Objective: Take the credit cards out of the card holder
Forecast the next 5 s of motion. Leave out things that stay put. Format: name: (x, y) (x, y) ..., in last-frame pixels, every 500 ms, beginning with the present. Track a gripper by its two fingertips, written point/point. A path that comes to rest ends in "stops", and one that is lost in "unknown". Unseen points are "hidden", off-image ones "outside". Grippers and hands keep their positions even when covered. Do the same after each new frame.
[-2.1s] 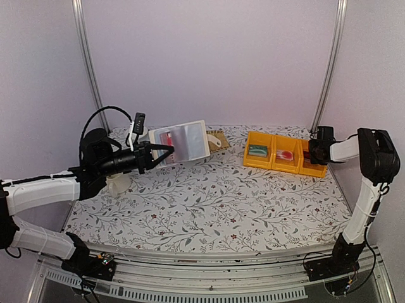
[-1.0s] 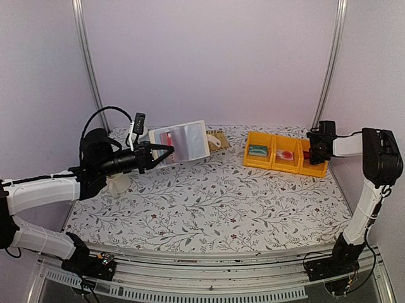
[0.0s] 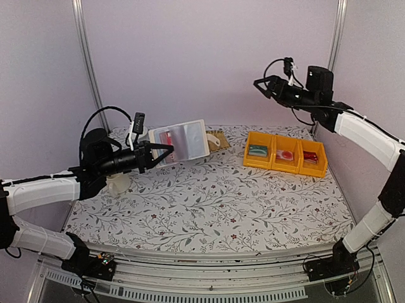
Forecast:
red VIP credit card: (166, 146) (171, 146) (175, 146) (175, 148) (173, 146) (171, 144) (171, 143) (171, 143) (173, 144) (176, 143) (179, 143)
left gripper: (174, 148)/(173, 146) (179, 147)/(178, 145) (183, 147)/(181, 145) (183, 149)/(181, 147) (181, 147)/(179, 145) stops
right gripper: (254, 83)/(264, 92) (194, 110)/(204, 115) (174, 128)/(185, 132) (172, 132)/(182, 136) (173, 136)/(182, 140) (176, 131)/(186, 135) (176, 125)/(187, 130) (173, 127)/(183, 131) (173, 131)/(179, 134) (194, 127)/(198, 129) (217, 121)/(219, 122)

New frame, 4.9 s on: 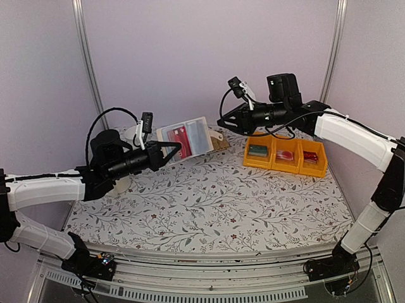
white card holder with clear sleeves: (185, 141) (181, 141) (187, 143) (187, 141) (188, 142) (188, 142) (189, 143) (191, 143) (193, 143) (196, 145) (196, 144)
red VIP credit card: (180, 143) (177, 143) (182, 144) (184, 144) (184, 144) (184, 145) (185, 145) (189, 145) (191, 145) stops
right gripper: (217, 122)/(220, 123) (208, 126)/(210, 126) (192, 144)/(193, 140) (193, 141)/(194, 138) (192, 141)/(193, 138) (192, 141)/(193, 139) (193, 141)/(194, 139) (197, 141)/(197, 138) (200, 141)/(201, 139) (203, 143)/(203, 141) (203, 143)/(204, 140)

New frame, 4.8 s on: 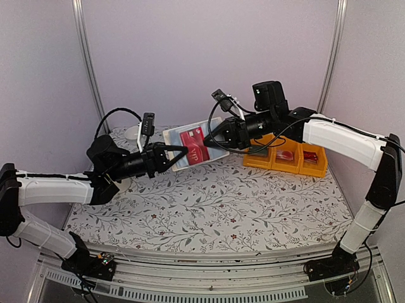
red VIP credit card: (194, 146) (195, 146) (196, 148) (196, 150) (195, 153) (193, 151) (192, 146) (192, 146) (193, 148) (197, 148) (204, 141)
right gripper: (203, 143)/(204, 140) (204, 143)/(204, 140) (205, 140)/(206, 138) (205, 144)/(205, 140) (205, 148)/(205, 144) (203, 145)/(203, 141) (201, 140)/(201, 137) (199, 140)/(200, 137) (201, 141)/(202, 139) (206, 141)/(206, 138) (212, 135)/(212, 133)

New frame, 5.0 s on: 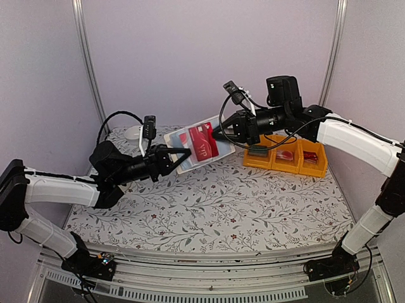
white card holder with clear sleeves: (199, 144) (198, 143) (196, 145) (190, 144) (184, 142) (177, 141) (176, 141) stops
red VIP credit card: (204, 141) (204, 141) (208, 143) (242, 147) (276, 152) (310, 156) stops
white card with red circles: (193, 146) (192, 146) (191, 148) (186, 147) (181, 145) (176, 143) (174, 143) stops
left gripper: (191, 151)/(189, 150) (191, 151)/(189, 149) (189, 154)/(187, 152) (184, 152)/(182, 150) (178, 150)/(177, 148) (173, 148)/(172, 146) (172, 147)/(171, 145) stops
right gripper: (212, 135)/(213, 133) (209, 143)/(209, 140) (213, 144)/(214, 141) (247, 148)/(248, 146) (282, 153)/(282, 151) (316, 158)/(316, 155) (313, 157)/(313, 155) (309, 157)/(309, 154) (305, 157)/(305, 153) (308, 161)/(308, 153) (314, 157)/(313, 148)

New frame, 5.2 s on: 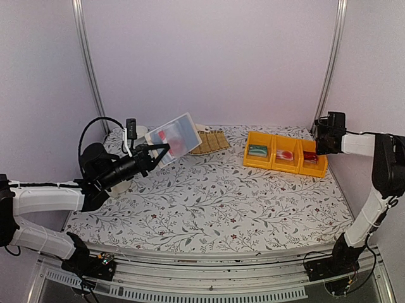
white card holder with clear sleeves: (173, 141) (179, 142) (182, 141) (182, 141) (181, 142) (178, 144) (184, 148) (186, 152) (192, 146) (198, 139) (201, 144)
white card with red circles: (171, 143) (177, 144) (180, 143) (181, 143) (181, 142) (178, 145) (185, 148) (192, 151) (198, 147) (202, 139) (207, 144)
left gripper: (170, 146)/(168, 145) (175, 148)/(173, 146) (180, 146)/(178, 145) (180, 147)/(178, 145) (178, 147)/(177, 145) (177, 149)/(175, 147) (183, 152)/(181, 150) (185, 156)/(178, 151) (187, 152)/(171, 142) (193, 137)/(178, 129) (191, 136)/(185, 133)
right gripper: (317, 153)/(315, 145) (267, 105)/(277, 107) (183, 140)/(198, 124) (195, 138)/(205, 127) (205, 132)/(213, 126) (178, 139)/(189, 127) (180, 145)/(189, 140) (186, 146)/(188, 144) (193, 142)/(194, 139) (197, 134)/(199, 132) (201, 139)/(202, 137)

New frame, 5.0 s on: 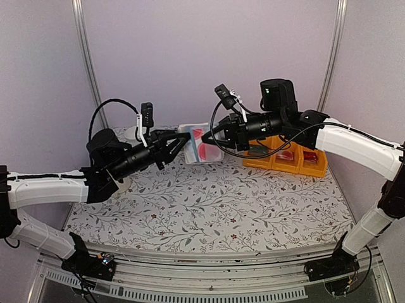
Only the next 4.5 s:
white card holder with clear sleeves: (201, 144) (202, 145) (197, 155) (197, 148) (197, 147) (199, 148) (202, 144) (202, 143) (202, 144) (199, 146)
white card with red circles: (208, 145) (208, 146) (205, 155) (206, 149) (206, 148) (208, 149) (212, 144) (212, 144) (212, 145) (211, 147)
left gripper: (190, 136)/(186, 133) (193, 143)/(184, 132) (191, 163)/(175, 142) (193, 170)/(177, 149) (196, 159)/(180, 148) (196, 158)/(181, 148) (201, 153)/(186, 144) stops
right gripper: (201, 140)/(202, 137) (202, 141)/(203, 138) (199, 149)/(200, 147) (200, 143)/(201, 141) (200, 144)/(201, 141) (203, 145)/(203, 142) (206, 140)/(207, 137) (206, 139)/(207, 136) (207, 140)/(207, 137) (205, 142)/(206, 140)

